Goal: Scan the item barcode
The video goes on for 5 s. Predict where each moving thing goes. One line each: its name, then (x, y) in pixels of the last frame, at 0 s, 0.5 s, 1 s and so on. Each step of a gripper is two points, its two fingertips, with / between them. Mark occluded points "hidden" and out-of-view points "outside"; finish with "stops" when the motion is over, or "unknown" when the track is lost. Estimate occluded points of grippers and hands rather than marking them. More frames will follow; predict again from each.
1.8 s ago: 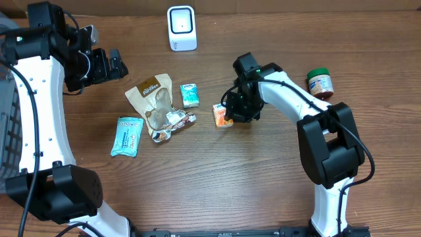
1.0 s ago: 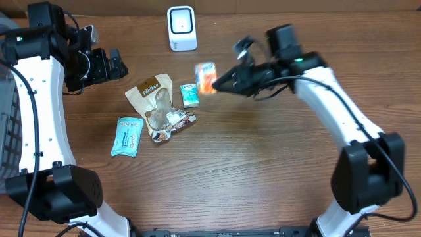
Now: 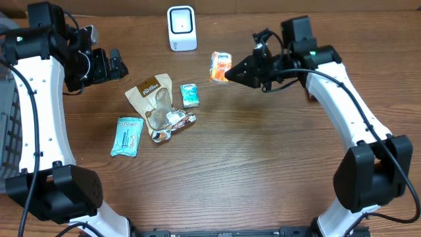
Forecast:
small orange tissue pack: (221, 67) (208, 46) (195, 25) (185, 9) hidden (186, 24) (268, 71) (293, 112) (294, 112) stops
robot's right gripper: (227, 77)/(227, 77) (211, 1)/(211, 1) outside (194, 15)/(194, 15) (196, 24)/(196, 23) (204, 34)/(204, 34) (279, 75)/(279, 75) (289, 107)/(301, 109) (257, 79)/(272, 82) (196, 92)/(210, 95) (193, 99)/(205, 102)

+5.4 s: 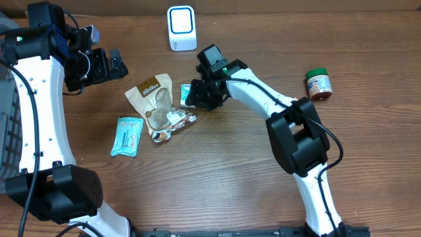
small teal tissue pack: (189, 95) (191, 95) (189, 78) (192, 76) (194, 78) hidden (187, 12) (185, 18) (187, 28) (189, 22) hidden
robot's right gripper: (189, 103)/(195, 104) (196, 102)/(196, 103) (198, 87)/(198, 88) (202, 83)/(202, 83) (211, 77)/(211, 77) outside (196, 22)/(196, 21) (195, 22)/(195, 22) (196, 40)/(196, 40) (227, 51)/(227, 51) (288, 110)/(288, 110)

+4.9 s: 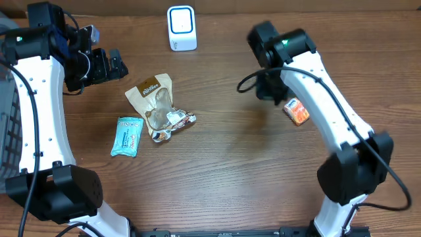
small teal tissue pack: hidden (299, 121) (308, 125) hidden hidden (312, 127) (312, 127) (312, 127) (312, 127) (312, 127) hidden
beige and brown snack pouch: (159, 108) (159, 108) (159, 108) (159, 108) (158, 108) (157, 107) (156, 107) (154, 107) (149, 106) stops
robot's right gripper: (280, 101)/(280, 101) (294, 115)/(308, 118) (252, 102)/(267, 105) (190, 98)/(202, 98) (180, 111)/(194, 110) (175, 119)/(188, 119) (180, 122)/(180, 122) (167, 101)/(168, 101) (153, 125)/(154, 125) (189, 130)/(192, 129) (165, 93)/(173, 91)

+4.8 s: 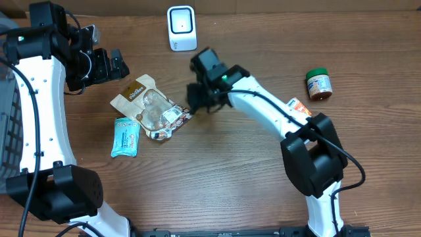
beige and brown snack pouch: (150, 107) (149, 107) (159, 109) (198, 113) (199, 112) (193, 120) (182, 131) stops
robot's right gripper: (187, 100)/(193, 100) (143, 114)/(152, 111) (158, 129)/(170, 127) (211, 117)/(228, 109) (234, 69)/(248, 71) (202, 85)/(214, 83) (178, 101)/(188, 96) (213, 95)/(226, 95) (226, 83)/(241, 81) (243, 103)/(261, 102) (215, 108)/(228, 111)

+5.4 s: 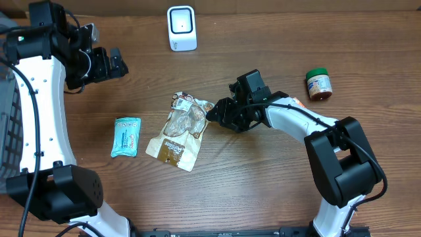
beige and brown snack pouch: (182, 131) (181, 131) (178, 129) (176, 128) (176, 128) (177, 128) (178, 128) (176, 128) (176, 128) (187, 122) (198, 110)
robot's left gripper: (96, 79)/(127, 70) (125, 75)/(125, 75) (163, 103)/(163, 103) (173, 125)/(173, 125) (168, 124)/(168, 124) (170, 129)/(170, 128) (172, 130)/(172, 130) (172, 130)/(172, 130) (171, 130)/(171, 130) (151, 103)/(151, 103) (121, 85)/(124, 84)
robot's right gripper: (209, 118)/(220, 123) (194, 126)/(205, 131) (191, 116)/(198, 119) (192, 116)/(199, 118) (193, 117)/(199, 119) (193, 118)/(200, 120) (194, 123)/(202, 126) (175, 125)/(185, 128) (181, 126)/(184, 127) (192, 121)/(192, 121) (206, 109)/(206, 109)

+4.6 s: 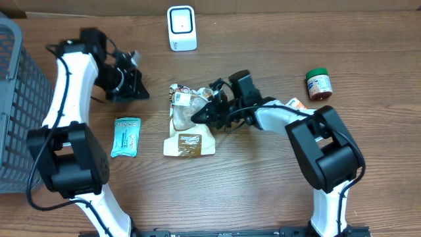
beige and brown snack pouch: (189, 121) (200, 108) (202, 83) (201, 36) (206, 10) (204, 18) (204, 15) (204, 13) (203, 11) (201, 10) (200, 9)
robot's left gripper: (147, 94)/(147, 94) (114, 87)/(122, 84) (99, 95)/(125, 84) (95, 96)/(123, 85) stops
robot's right gripper: (195, 120)/(195, 120) (207, 106)/(207, 106) (209, 92)/(209, 92) (202, 17)/(202, 17) (204, 14)/(204, 14) (207, 20)/(207, 20) (201, 23)/(201, 23) (211, 18)/(211, 18) (207, 7)/(207, 7) (206, 10)/(206, 10) (207, 18)/(207, 17)

